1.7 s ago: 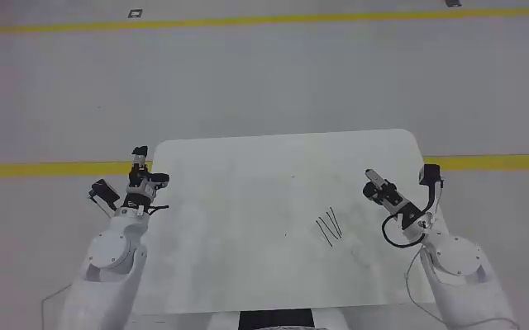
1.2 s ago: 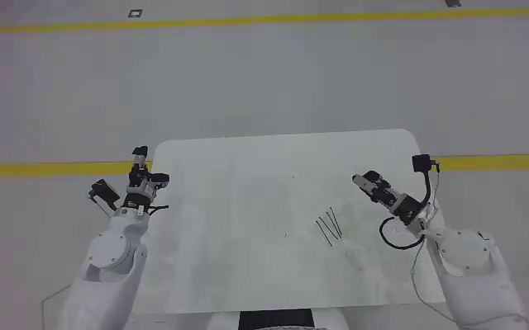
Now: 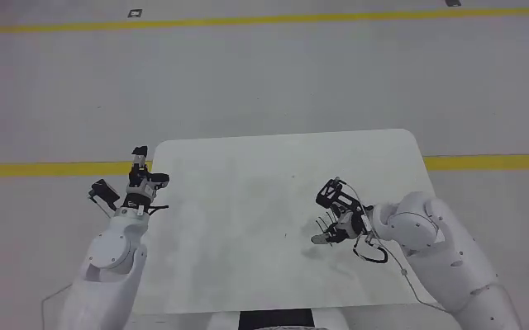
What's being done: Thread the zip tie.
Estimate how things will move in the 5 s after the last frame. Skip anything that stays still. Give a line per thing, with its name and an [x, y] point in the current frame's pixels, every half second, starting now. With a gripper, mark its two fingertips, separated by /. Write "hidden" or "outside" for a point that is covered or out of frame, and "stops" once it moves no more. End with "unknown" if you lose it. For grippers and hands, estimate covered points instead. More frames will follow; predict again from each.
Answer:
robot's right gripper: [312, 243]/[336, 210] [311, 246]/[334, 214] [316, 257]/[334, 224] [315, 257]/[333, 224] [316, 253]/[336, 223] [316, 248]/[337, 218] [316, 240]/[333, 218] [323, 236]/[330, 226] [324, 232]/[328, 227] stops

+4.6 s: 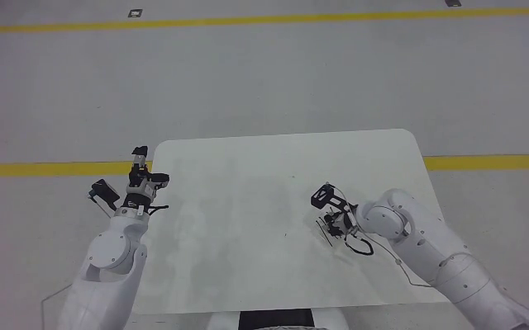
black zip tie: [328, 228] [328, 228] [328, 227] [328, 226] [329, 223] [328, 219] [324, 210] [319, 200] [319, 183] [317, 184] [316, 180]
robot's left gripper: [162, 175]/[142, 147] [162, 175]/[142, 147] [162, 175]/[142, 147] [162, 175]/[142, 147] [162, 175]/[142, 147] [162, 175]/[142, 147] [197, 168]/[191, 147] [210, 168]/[208, 149] [251, 159]/[271, 164] [257, 159]/[280, 167] [274, 162]/[311, 202]
robot's right gripper: [323, 230]/[328, 225] [323, 230]/[328, 225] [325, 226]/[326, 226] [326, 224]/[327, 224] [326, 219]/[326, 219] [327, 220]/[327, 219] [319, 199]/[319, 199] [318, 197]/[318, 197] [318, 180]/[319, 180] [317, 181]/[317, 181] [315, 177]/[316, 177]

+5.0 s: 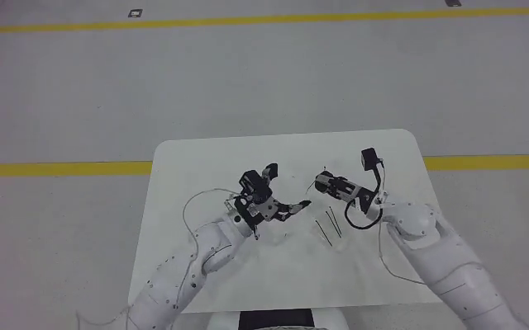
black zip tie: [316, 180] [312, 177] [310, 175] [310, 176] [311, 176] [311, 177] [312, 175] [310, 175] [306, 178] stops
robot's left gripper: [274, 162]/[311, 202] [281, 165]/[311, 209] [280, 164]/[312, 206] [278, 165]/[313, 203] [281, 166]/[312, 197] [299, 180]/[300, 180] [300, 179]/[304, 183] [301, 180]/[308, 187] [303, 182]/[304, 183] stops

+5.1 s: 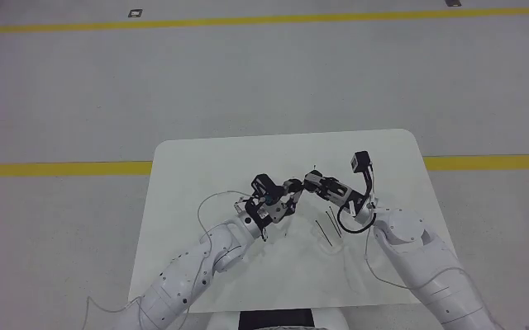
black zip tie: [304, 180] [304, 180] [299, 182] [293, 184] [292, 186] [294, 189] [292, 194] [291, 201] [290, 207] stops
robot's left gripper: [302, 180]/[304, 183] [302, 181]/[303, 181] [294, 181]/[295, 181] [293, 184]/[294, 184] [289, 184]/[289, 184] [291, 189]/[291, 189] [292, 194]/[292, 194] [278, 205]/[278, 205] [283, 207]/[283, 207] stops
robot's right gripper: [305, 176]/[305, 176] [305, 176]/[305, 176] [320, 171]/[320, 184] [322, 176]/[326, 184] [330, 171]/[333, 181] [330, 171]/[333, 181] [327, 174]/[330, 183] [344, 189]/[329, 200] [336, 188]/[315, 202] [331, 182]/[302, 209] [323, 192]/[302, 216]

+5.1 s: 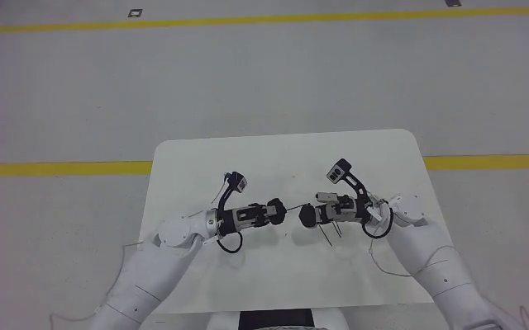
robot's left gripper: [286, 207]/[286, 207] [286, 207]/[286, 207] [286, 207]/[286, 207] [286, 207]/[286, 207] [286, 207]/[286, 207] [286, 207]/[286, 207] [287, 213]/[286, 202] [288, 211]/[287, 200] [292, 216]/[288, 197] [296, 216]/[287, 196] [297, 214]/[291, 199]
robot's right gripper: [320, 195]/[300, 218] [321, 192]/[302, 217] [321, 194]/[304, 213] [307, 201]/[303, 207] [306, 202]/[305, 203] [306, 202]/[306, 203] [304, 205]/[304, 205] [302, 206]/[302, 206] [304, 203]/[304, 203] [303, 205]/[302, 205] [300, 208]/[300, 208]

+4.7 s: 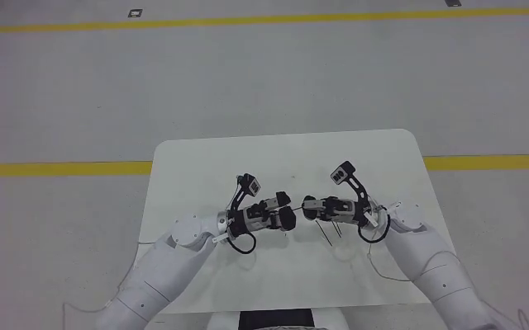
black zip tie: [288, 211] [284, 213] [284, 213] [283, 214] [283, 214] [283, 214] [283, 214] [283, 214] [281, 213] [277, 212] [273, 211]
robot's left gripper: [295, 216]/[286, 196] [299, 213]/[295, 201] [299, 212]/[297, 205] [299, 211]/[298, 206] [299, 210]/[299, 208] [298, 209]/[298, 208] [299, 209]/[298, 207] [298, 207]/[298, 207] [295, 205]/[295, 205] [297, 207]/[297, 207] [285, 199]/[285, 199]
robot's right gripper: [302, 205]/[302, 205] [300, 208]/[300, 209] [300, 209]/[300, 210] [299, 209]/[299, 210] [299, 210]/[298, 210] [299, 210]/[298, 210] [299, 211]/[299, 212] [298, 212]/[298, 212] [316, 196]/[306, 208] [329, 189]/[314, 206] [318, 206]/[328, 212]

